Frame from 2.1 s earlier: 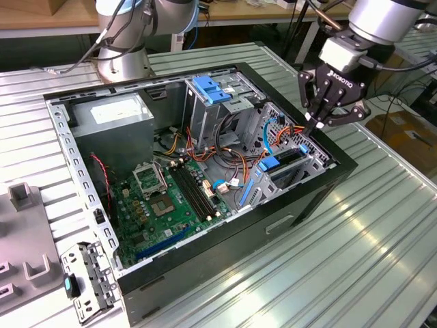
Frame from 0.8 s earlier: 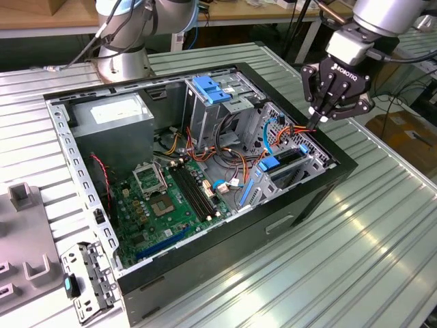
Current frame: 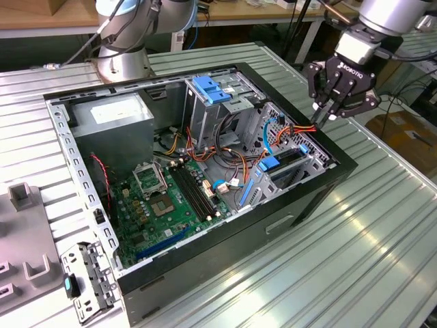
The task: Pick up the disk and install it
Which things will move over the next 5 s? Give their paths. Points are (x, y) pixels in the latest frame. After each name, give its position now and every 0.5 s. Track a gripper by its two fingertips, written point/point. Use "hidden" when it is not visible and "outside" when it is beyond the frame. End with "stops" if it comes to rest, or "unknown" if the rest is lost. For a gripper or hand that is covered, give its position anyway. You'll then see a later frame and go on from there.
gripper: (317, 121)/(320, 123) (316, 121)/(322, 124) (315, 121)/(324, 126) (314, 121)/(325, 126) (313, 124)/(324, 128) (312, 126)/(323, 129) (317, 126)/(320, 127) (317, 125)/(321, 126) (316, 125)/(320, 126) (313, 126)/(316, 128) (311, 127)/(314, 128)

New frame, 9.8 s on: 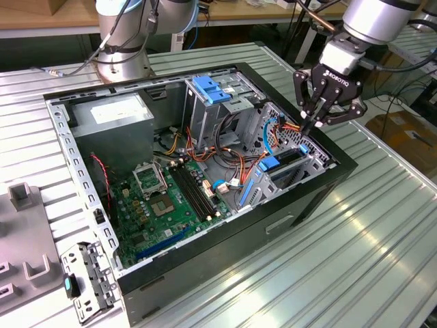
black SATA power connector with coloured wires: (302, 131) (299, 131) (297, 132) (294, 134) (292, 136) (292, 136) (292, 136) (291, 136) (291, 137) (290, 140) (289, 143)
gripper: (305, 128)/(308, 130) (302, 129)/(305, 131) (301, 130)/(304, 132) (297, 132)/(300, 134) (295, 134)/(298, 136) (295, 134)/(298, 137) (295, 135)/(298, 137) (295, 135)/(298, 137) (295, 136)/(298, 138) (293, 138)/(296, 141) (294, 141)/(296, 144)

